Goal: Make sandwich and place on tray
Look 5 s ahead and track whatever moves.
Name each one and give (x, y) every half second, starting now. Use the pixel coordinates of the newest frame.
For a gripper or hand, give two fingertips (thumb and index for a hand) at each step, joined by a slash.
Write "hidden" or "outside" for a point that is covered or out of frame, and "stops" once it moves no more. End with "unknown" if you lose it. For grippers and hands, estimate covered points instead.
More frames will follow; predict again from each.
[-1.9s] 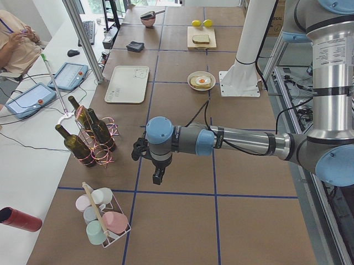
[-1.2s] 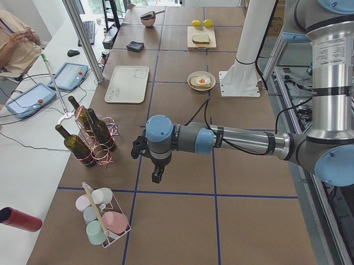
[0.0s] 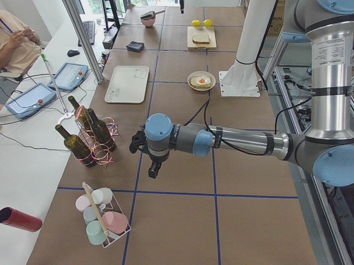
bread slice: (201, 39) (201, 39) (201, 39) (201, 39) (201, 39) (201, 39) (201, 39) (201, 39) (200, 41) (199, 43) (200, 51)
hand on the right: (25, 30)/(23, 32) (25, 30)/(22, 32) (25, 30)/(21, 32) (24, 30)/(21, 33) (24, 30)/(21, 33) (24, 30)/(21, 32) (25, 30)/(22, 32) (24, 29)/(22, 31) (15, 21)/(13, 20) (6, 12)/(5, 9) (2, 8)/(1, 4)
robot's right gripper: (184, 17)/(183, 13) (190, 26)/(190, 23) (195, 35)/(196, 31) (198, 38)/(198, 35) (200, 38)/(200, 35) (201, 38)/(201, 36) (201, 38)/(201, 36) (202, 38)/(202, 37) (202, 38)/(202, 37) (202, 39)/(202, 39) (198, 50)/(198, 50)

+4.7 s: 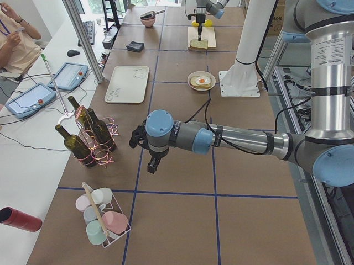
bread slice: (199, 44) (201, 55) (203, 67) (205, 78) (203, 78) stops
hand on the right: (2, 8)/(1, 4) (2, 8)/(1, 4) (2, 8)/(1, 3) (2, 7)/(1, 3) (15, 20)/(13, 19) (25, 29)/(22, 31) (26, 29)/(23, 31) (26, 29)/(23, 31) (25, 29)/(23, 31) (25, 30)/(21, 33) (24, 31)/(21, 34)
robot's left gripper: (154, 169)/(163, 152) (155, 167)/(163, 150) (155, 165)/(164, 148) (155, 165)/(164, 148) (155, 165)/(164, 148) (155, 165)/(164, 148) (157, 159)/(166, 142) (170, 133)/(175, 119) (186, 105)/(187, 94) (199, 95)/(198, 88) (203, 93)/(202, 88)
robot's right gripper: (200, 42)/(200, 42) (199, 57)/(199, 57) (205, 71)/(205, 71) (205, 75)/(205, 75) (202, 74)/(203, 74) (202, 74)/(202, 74) (200, 73)/(201, 72) (190, 57)/(193, 56) (182, 42)/(186, 42) stops

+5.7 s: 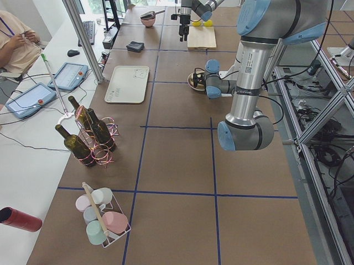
bread slice: (201, 77) (202, 77) (202, 76) (198, 74) (189, 69) (179, 64) (157, 68) (138, 73) (131, 76) stops
white plate with egg toast: (201, 81) (202, 81) (202, 80) (198, 78) (189, 73) (180, 68) (158, 72) (139, 77) (131, 80) stops
robot's left gripper: (206, 93)/(205, 88) (206, 92)/(205, 89) (205, 92)/(205, 90) (205, 90)/(205, 89) (205, 84)/(205, 83) (192, 76)/(192, 76) (166, 78)/(165, 77) (145, 86)/(145, 85) (141, 88)/(141, 87) (140, 88)/(140, 88) (141, 90)/(137, 85)
robot's right gripper: (182, 43)/(185, 42) (182, 43)/(185, 42) (182, 43)/(185, 42) (182, 42)/(185, 42) (182, 42)/(186, 42) (183, 40)/(187, 39) (181, 36)/(185, 36) (178, 32)/(183, 32) stops

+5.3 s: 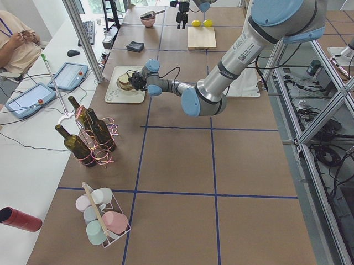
hand on the left: (19, 34)/(23, 34) (20, 34)/(23, 34) (20, 34)/(24, 34) (19, 34)/(23, 34) (17, 33)/(21, 33) (14, 31)/(18, 31) stops
robot's left gripper: (139, 90)/(135, 84) (135, 90)/(132, 85) (140, 107)/(139, 100) (133, 143)/(137, 132) (123, 166)/(134, 151) (152, 183)/(160, 164) (157, 184)/(164, 165) (153, 183)/(160, 164) (153, 184)/(160, 165) (155, 187)/(161, 167) (157, 190)/(163, 170)
robot's right gripper: (179, 30)/(183, 31) (178, 29)/(183, 30) (178, 24)/(181, 24) (176, 13)/(178, 12) (177, 4)/(178, 0) (177, 2)/outside (178, 2)/outside (179, 2)/outside (180, 4)/outside stops

